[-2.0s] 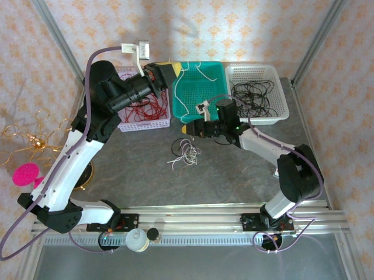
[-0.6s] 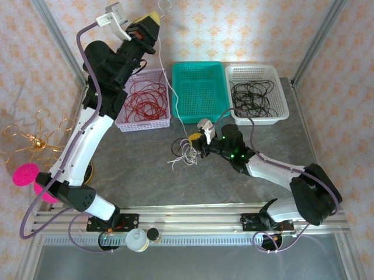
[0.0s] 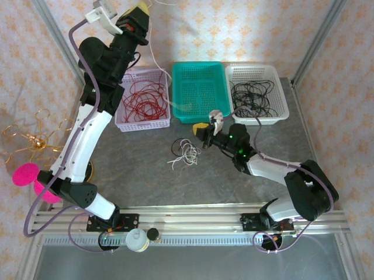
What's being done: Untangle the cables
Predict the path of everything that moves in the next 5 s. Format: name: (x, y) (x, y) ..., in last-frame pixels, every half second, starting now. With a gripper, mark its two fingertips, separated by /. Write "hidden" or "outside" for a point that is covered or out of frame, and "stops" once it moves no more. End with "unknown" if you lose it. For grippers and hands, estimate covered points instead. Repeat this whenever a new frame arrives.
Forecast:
white cable: (165, 61) hidden (174, 76) (161, 79) (182, 83) (164, 79) (174, 79) (160, 79) (174, 83) (161, 85) (172, 87)
robot's left gripper: (141, 3)/(141, 3) outside (161, 25)/(161, 25) (167, 51)/(167, 51) (166, 54)/(166, 54) (157, 58)/(157, 58) (157, 54)/(157, 54) (158, 55)/(158, 55) (160, 59)/(160, 59) (160, 60)/(160, 60) (157, 62)/(157, 62)
robot's right gripper: (194, 127)/(194, 127) (199, 117)/(203, 115) (196, 53)/(200, 55) (190, 53)/(190, 61) (191, 59)/(191, 60) (214, 61)/(214, 61) (214, 65)/(216, 69) (191, 60)/(190, 69) (184, 63)/(182, 72) (181, 68)/(181, 69) (197, 66)/(197, 66)

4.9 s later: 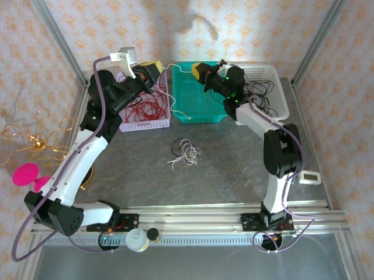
white cable: (174, 87) (164, 86) (172, 87) (179, 79) (186, 70) (196, 86) (198, 104) stops
robot's left gripper: (158, 62)/(158, 62) (156, 64)/(156, 64) (153, 63)/(153, 63) (154, 55)/(154, 55) (173, 39)/(173, 39) (197, 64)/(197, 64) (192, 81)/(200, 79) (168, 86)/(177, 84) (156, 126)/(164, 125) (158, 126)/(164, 126) (177, 132)/(183, 134)
robot's right gripper: (192, 67)/(192, 67) (200, 66)/(200, 66) (203, 67)/(203, 68) (208, 66)/(209, 74) (235, 72)/(239, 79) (237, 89)/(242, 95) (233, 100)/(240, 105) (200, 135)/(208, 135) (193, 147)/(199, 145) (195, 147)/(195, 147) (191, 132)/(192, 132)

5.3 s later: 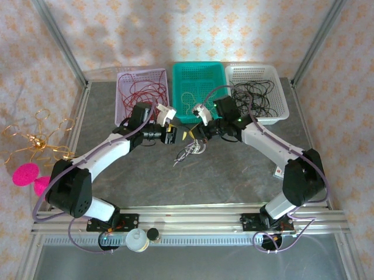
black cable: (186, 146) (186, 145) (186, 143) (185, 145) (185, 144) (178, 136) (179, 107) (175, 96) (176, 95) (180, 96) (185, 104)
white cable: (191, 149) (190, 148) (190, 146) (190, 148) (189, 146) (184, 149) (184, 152) (178, 159) (185, 171) (187, 177) (187, 177)
thin white cable: (192, 148) (192, 147) (191, 145) (191, 146) (190, 145) (183, 146) (179, 152) (176, 155) (182, 167) (184, 173) (184, 173)
robot's left gripper: (178, 130)/(185, 134) (169, 116)/(178, 115) (169, 116)/(178, 119) (172, 125)/(179, 131) (176, 124)/(176, 124) (182, 121)/(182, 121) (174, 84)/(174, 84) (167, 66)/(167, 66) (162, 58)/(162, 58) (169, 65)/(169, 65) (179, 79)/(179, 79)
robot's right gripper: (190, 133)/(191, 133) (190, 129)/(190, 129) (187, 129)/(187, 129) (187, 131)/(187, 130) (185, 129)/(186, 127) (174, 131)/(177, 128) (174, 128)/(176, 126) (178, 143)/(180, 141) (196, 148)/(200, 146) (188, 119)/(194, 113) (214, 89)/(220, 82)

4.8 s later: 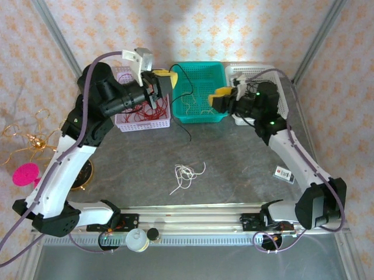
black cable: (182, 98) (191, 112) (188, 101) (225, 86) (255, 75) (254, 84) (253, 93) (252, 96) stops
white cable: (187, 177) (187, 177) (187, 177) (187, 177) (187, 177) (187, 177) (187, 177) (187, 177) (187, 177) (188, 177) (187, 156)
thin white cable: (184, 173) (184, 173) (184, 173) (184, 173) (184, 173) (184, 173) (184, 173) (184, 173) (184, 173) (184, 173) (183, 159)
robot's left gripper: (175, 74)/(175, 74) (183, 81)/(183, 81) (182, 81)/(182, 81) (173, 87)/(185, 93) (170, 94)/(182, 99) (168, 103)/(181, 107) (163, 119)/(175, 121) (155, 135)/(166, 136) (155, 135)/(167, 136) (153, 134)/(165, 136) (172, 122)/(180, 127)
robot's right gripper: (209, 98)/(215, 92) (197, 88)/(201, 78) (191, 91)/(191, 90) (245, 52)/(245, 52) (263, 75)/(263, 75) (256, 89)/(261, 91) (252, 83)/(259, 85) (208, 139)/(213, 139) (200, 164)/(207, 163) (207, 162)/(207, 162) (189, 117)/(189, 117)

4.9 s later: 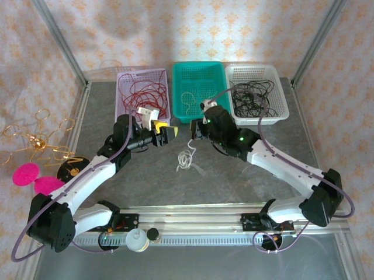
white cable: (189, 157) (177, 148) (178, 143) (174, 131) (171, 123) (172, 119) (170, 112) (165, 100) (161, 88) (150, 85) (165, 88)
thin white cable: (185, 160) (174, 156) (175, 155) (171, 146) (168, 142) (171, 141) (176, 146) (184, 157) (189, 163) (193, 164) (198, 163)
robot's left gripper: (167, 125)/(177, 128) (181, 123)/(185, 126) (178, 112)/(178, 112) (176, 97)/(176, 97) (172, 90)/(172, 90) (173, 89)/(173, 89) (164, 69)/(164, 69) (156, 53)/(156, 53) (144, 32)/(144, 32) (149, 26)/(149, 26) (159, 36)/(159, 36)
robot's right gripper: (193, 123)/(193, 123) (178, 103)/(178, 103) (194, 109)/(202, 107) (175, 132)/(179, 126) (170, 126)/(174, 120) (159, 123)/(162, 118) (161, 137)/(163, 134) (172, 153)/(175, 150) (179, 160)/(182, 157) (183, 153)/(189, 149) (175, 125)/(181, 118)

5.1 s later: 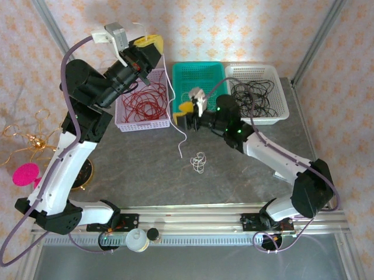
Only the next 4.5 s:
white cable: (169, 89) (161, 93) (165, 92) (164, 94) (164, 93) (172, 86) (189, 45) (198, 82) (200, 96) (197, 95)
robot's left gripper: (159, 37)/(159, 37) (161, 39)/(161, 39) (160, 39)/(160, 39) (160, 39)/(160, 39) (162, 41)/(162, 41) (149, 45)/(162, 49) (141, 68)/(157, 69) (136, 76)/(152, 76) (140, 77)/(157, 77) (143, 78)/(159, 78)
robot's right gripper: (174, 116)/(180, 108) (165, 86)/(168, 78) (171, 87)/(172, 80) (174, 91)/(174, 83) (160, 95)/(160, 87) (169, 77)/(169, 77) (199, 17)/(199, 17) (199, 65)/(200, 65) (202, 91)/(203, 91) (193, 92)/(193, 92)

